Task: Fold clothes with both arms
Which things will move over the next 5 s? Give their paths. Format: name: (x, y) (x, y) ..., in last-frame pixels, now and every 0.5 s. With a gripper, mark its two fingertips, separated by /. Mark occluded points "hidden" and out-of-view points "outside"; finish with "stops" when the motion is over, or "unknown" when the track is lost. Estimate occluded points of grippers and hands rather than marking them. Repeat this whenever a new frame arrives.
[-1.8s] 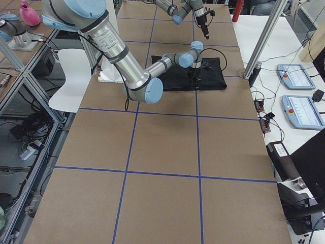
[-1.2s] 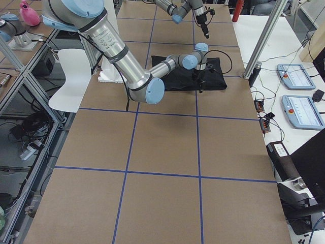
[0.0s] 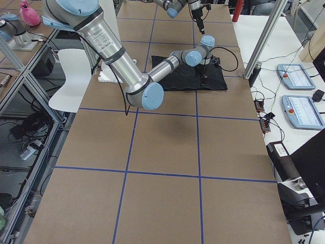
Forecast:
robot's left gripper: (201, 33)/(203, 35) (185, 36)/(187, 38) (167, 47)/(169, 49) (155, 51)/(157, 54) (152, 55)/(154, 58) (153, 57)/(155, 60) (153, 58)/(155, 61) (154, 60)/(154, 61) (155, 59)/(155, 59) (155, 57)/(155, 57) (154, 56)/(154, 56)
robot's right gripper: (196, 78)/(201, 86) (190, 70)/(191, 80) (182, 69)/(182, 80) (177, 71)/(178, 83) (177, 71)/(177, 82) (177, 71)/(177, 82) (177, 71)/(177, 83) (177, 71)/(177, 83) (176, 71)/(176, 83) (169, 71)/(167, 82) (160, 74)/(159, 84)

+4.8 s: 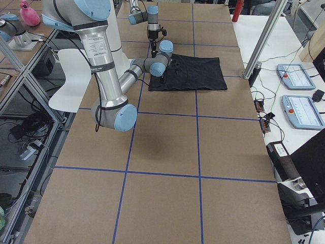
robot's right gripper: (163, 73)/(161, 83) (158, 77)/(157, 86) (156, 79)/(155, 89) (153, 80)/(152, 89) (152, 81)/(151, 90) (153, 82)/(152, 91) (153, 83)/(152, 91) (153, 84)/(152, 90) (153, 86)/(153, 87) (153, 83)/(153, 83) (147, 81)/(147, 81)

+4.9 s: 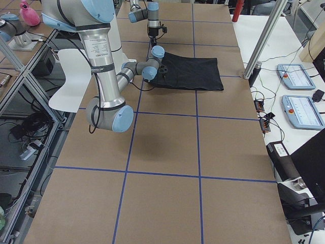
black garment: (185, 72) (182, 73) (181, 74) (184, 74) (188, 74) (194, 73) (199, 73) (199, 74) stops
robot's left gripper: (154, 54)/(154, 54) (151, 54)/(151, 54) (149, 50)/(149, 50) (163, 42)/(163, 42) (185, 44)/(185, 44) (200, 43)/(200, 43) (208, 48)/(208, 48) (209, 50)/(209, 50) (212, 51)/(212, 51) (214, 51)/(216, 52) (214, 47)/(219, 49)
robot's right gripper: (148, 81)/(148, 82) (141, 81)/(141, 81) (146, 78)/(146, 78) (159, 74)/(159, 74) (176, 69)/(176, 69) (198, 68)/(198, 68) (206, 73)/(206, 73) (209, 78)/(209, 78) (210, 80)/(210, 80) (212, 78)/(211, 81) (213, 70)/(209, 80)

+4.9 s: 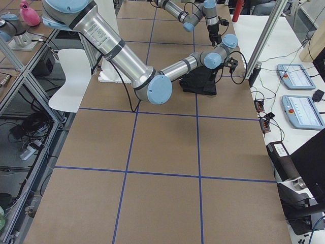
robot's left gripper: (214, 47)/(219, 49) (213, 45)/(218, 47) (204, 38)/(208, 41) (197, 27)/(198, 31) (196, 19)/(195, 23) (195, 9)/(194, 13) (193, 2)/(190, 7) (190, 2)/(187, 7) outside outside outside/(177, 1)
robot's right gripper: (214, 72)/(210, 80) (206, 68)/(204, 77) (213, 69)/(211, 79) (213, 95)/(214, 107) (207, 122)/(211, 135) (205, 136)/(208, 151) (200, 146)/(202, 162) (190, 159)/(194, 177) (187, 162)/(190, 179) (185, 163)/(188, 181) (183, 163)/(185, 181)

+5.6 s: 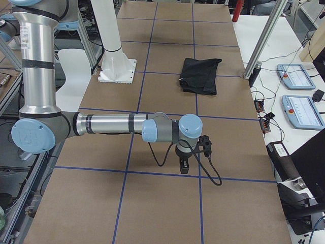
robot's right gripper: (180, 152)/(182, 170) (176, 141)/(178, 159) (175, 144)/(176, 161) (175, 144)/(175, 162) (175, 145)/(174, 162) (175, 145)/(174, 162) (176, 145)/(175, 162) (176, 144)/(175, 161) (176, 144)/(175, 161) (174, 149)/(173, 166) (173, 151)/(171, 169)

